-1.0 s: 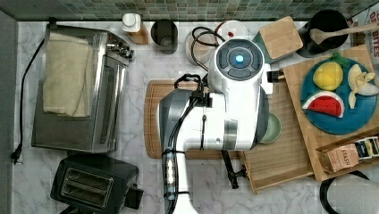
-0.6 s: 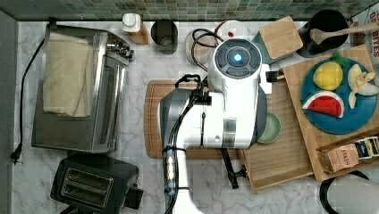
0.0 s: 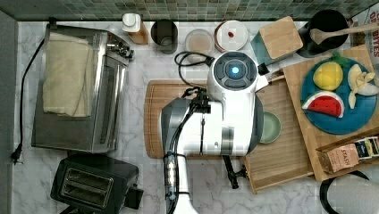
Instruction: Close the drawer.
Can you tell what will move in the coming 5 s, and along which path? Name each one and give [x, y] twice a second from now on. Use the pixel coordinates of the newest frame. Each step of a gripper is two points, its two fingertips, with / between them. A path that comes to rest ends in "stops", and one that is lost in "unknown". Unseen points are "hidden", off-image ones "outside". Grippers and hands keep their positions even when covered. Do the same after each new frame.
wooden drawer with black handle: [268, 133] [268, 133] [268, 133] [268, 133] [268, 133] [268, 133] [271, 132] [282, 129] [301, 122] [317, 117] [320, 116]
small green bowl: [265, 127] [265, 127] [265, 127] [265, 127] [265, 127] [265, 127] [268, 126] [280, 123] [294, 119] hidden hidden
gripper: [224, 106]/[219, 104] [218, 114]/[212, 113] [210, 123]/[204, 124] [202, 134]/[197, 135] [205, 139]/[201, 142] [210, 143]/[206, 145] [219, 144]/[214, 146] [232, 143]/[228, 146] [256, 141]/[251, 143] [273, 137]/[269, 139] [274, 131]/[270, 133]

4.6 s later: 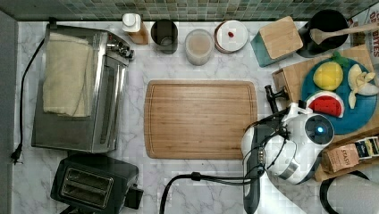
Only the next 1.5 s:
gripper: [275, 136]/[271, 137] [273, 131]/[269, 133] [272, 129]/[268, 131] [272, 129]/[268, 130]

